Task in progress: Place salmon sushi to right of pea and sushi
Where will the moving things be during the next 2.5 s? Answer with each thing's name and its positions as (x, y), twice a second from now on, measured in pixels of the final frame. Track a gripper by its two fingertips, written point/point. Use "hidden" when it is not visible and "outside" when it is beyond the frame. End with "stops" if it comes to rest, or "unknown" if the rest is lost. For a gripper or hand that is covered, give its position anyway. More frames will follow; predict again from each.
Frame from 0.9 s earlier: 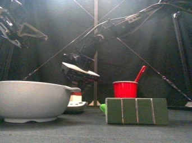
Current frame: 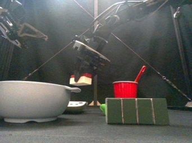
toy salmon sushi: (81, 79) (104, 76) (147, 77) (164, 92) (172, 101) (174, 105)
right gripper: (76, 82)/(85, 81) (99, 78)/(110, 77) (140, 80)/(153, 79) (154, 93)/(172, 93) (161, 102)/(181, 102) (161, 106)/(182, 106)

